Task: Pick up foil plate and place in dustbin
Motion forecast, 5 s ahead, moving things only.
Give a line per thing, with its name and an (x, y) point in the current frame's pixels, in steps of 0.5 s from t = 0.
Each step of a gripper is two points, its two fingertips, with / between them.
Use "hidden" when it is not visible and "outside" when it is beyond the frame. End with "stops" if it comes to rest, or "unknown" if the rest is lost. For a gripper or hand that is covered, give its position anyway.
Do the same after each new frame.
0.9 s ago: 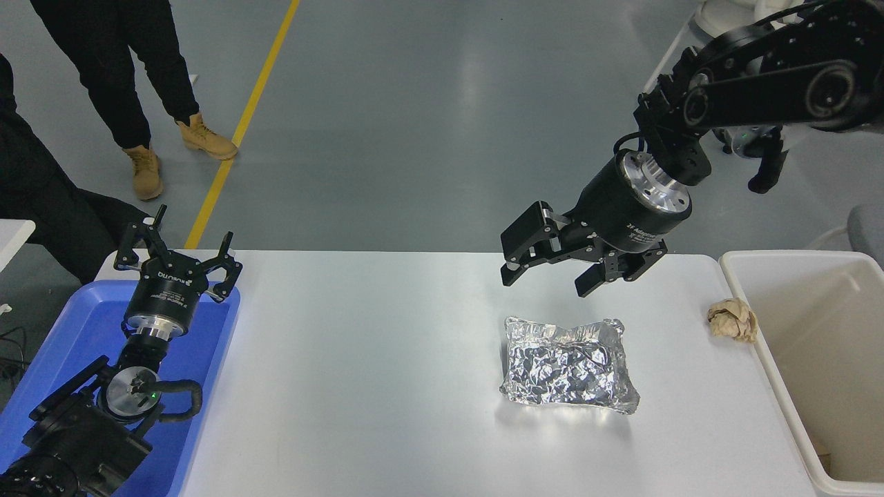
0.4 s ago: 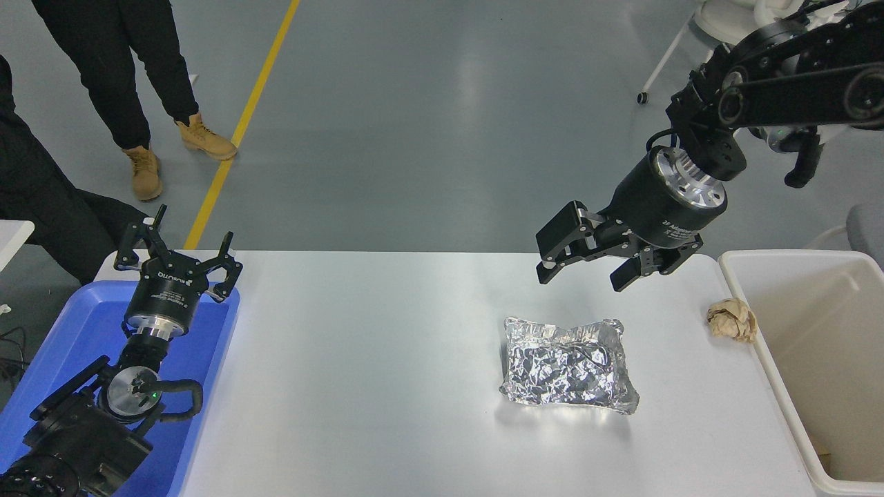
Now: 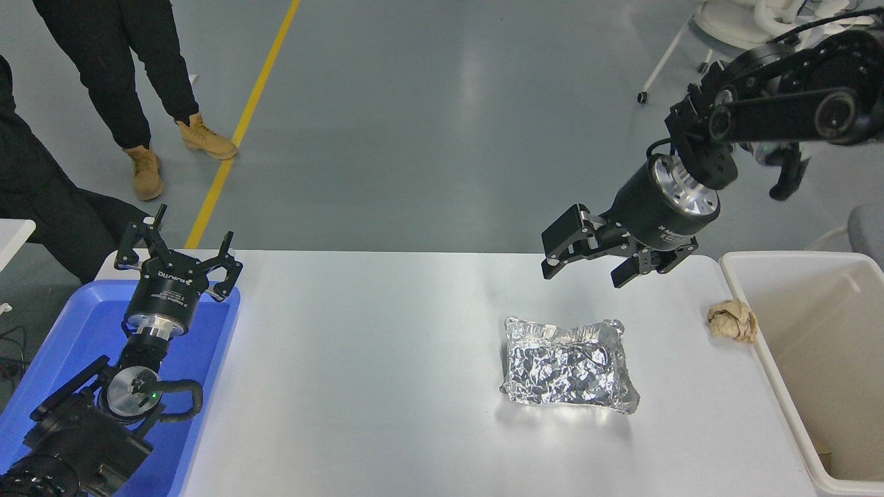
crumpled silver foil plate: (568, 364) (568, 364) (568, 364) (568, 364) (568, 364) (562, 370) (556, 363) (557, 322) (573, 281) (676, 243) (834, 232)
robot's right gripper: (550, 271)/(615, 279) (552, 301)/(608, 310) (571, 351)/(622, 350) (588, 366)/(637, 361) (611, 369)/(622, 368) (611, 361)/(611, 361) (597, 332)/(597, 332) (614, 285)/(614, 285) (619, 240)/(619, 240) (735, 206)/(735, 206) outside

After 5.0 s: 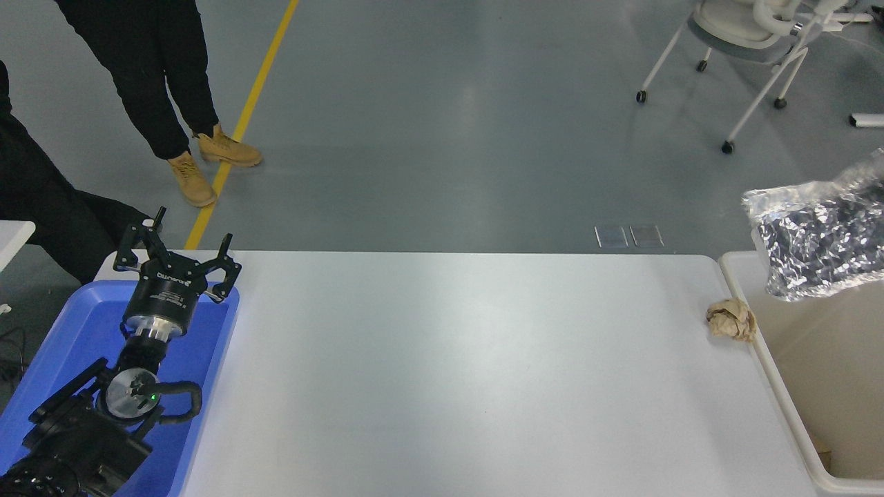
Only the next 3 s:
crumpled silver foil plate: (833, 231) (869, 289) (857, 325) hidden hidden hidden hidden
robot's right gripper: outside outside outside outside (758, 222)/(816, 240) (581, 234)/(633, 252) unknown

